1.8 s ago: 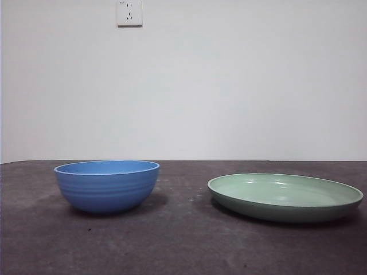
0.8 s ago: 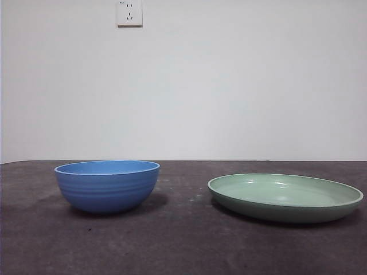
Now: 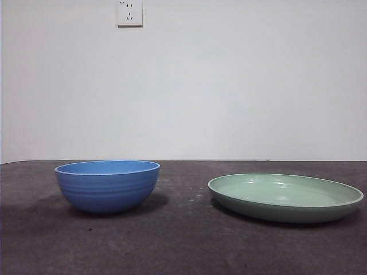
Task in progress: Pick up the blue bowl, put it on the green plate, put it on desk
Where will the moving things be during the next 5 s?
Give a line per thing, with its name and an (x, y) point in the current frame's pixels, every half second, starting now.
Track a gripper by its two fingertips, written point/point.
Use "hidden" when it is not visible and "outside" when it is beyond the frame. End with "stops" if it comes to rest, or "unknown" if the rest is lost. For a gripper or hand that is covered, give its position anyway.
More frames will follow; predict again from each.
blue bowl: (107, 187) (107, 187) (107, 187) (107, 187) (107, 187) (107, 187) (105, 187) (159, 111) (219, 129) (275, 172) (278, 180)
left gripper: outside (0, 55)/(6, 9) (1, 54)/(19, 9) (16, 74)/(56, 39) (41, 143)/(84, 130) (56, 175)/(84, 172) (63, 178)/(75, 178) (115, 104)/(123, 103) (173, 121)/(180, 120) (228, 162)/(235, 162) (230, 172)/(238, 171)

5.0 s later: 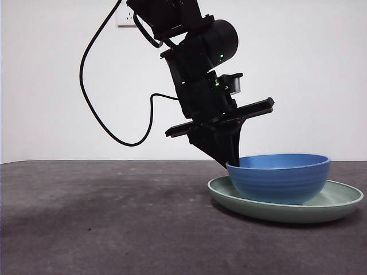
left gripper: (231, 171)/(238, 171) (212, 130)/(237, 123) (174, 34)/(197, 22) (125, 29)/(145, 9) (105, 55)/(125, 23) stops
right gripper: outside outside outside outside outside outside outside (346, 151)/(366, 161) (337, 178)/(365, 187) (339, 192)/(355, 196) (341, 193)/(347, 194)

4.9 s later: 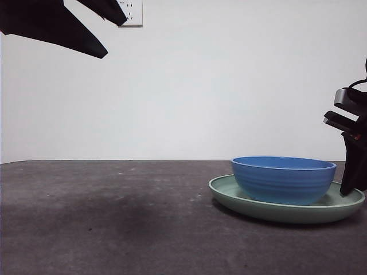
blue bowl: (284, 183) (280, 181) (268, 143) (234, 123) (197, 129) (177, 155) (175, 175) (175, 180) stops
green plate: (287, 198) (284, 197) (270, 159) (235, 139) (197, 146) (176, 173) (174, 191) (175, 196) stops
right gripper: (342, 195)/(349, 196) (337, 188)/(343, 190) (323, 152)/(329, 154) (289, 134)/(295, 137) (255, 140)/(261, 142) (236, 164)/(242, 166) (234, 183)/(240, 185) (230, 179)/(244, 186) (245, 136)/(263, 145) (274, 63)/(292, 78) (299, 10)/(315, 33)

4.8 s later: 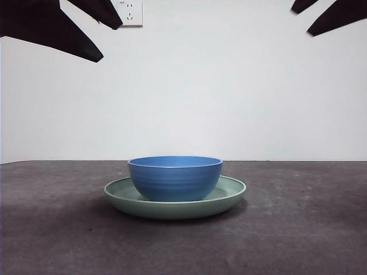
left gripper: (101, 59)/(120, 26) (101, 59)/(120, 26) (103, 55)/(117, 32) (107, 47)/(112, 40) (107, 47)/(112, 40) (107, 47)/(112, 40) outside outside outside outside outside
right gripper: (293, 12)/(309, 34) (309, 6)/(324, 31) (321, 6)/(332, 25) (325, 13)/(330, 20) stops

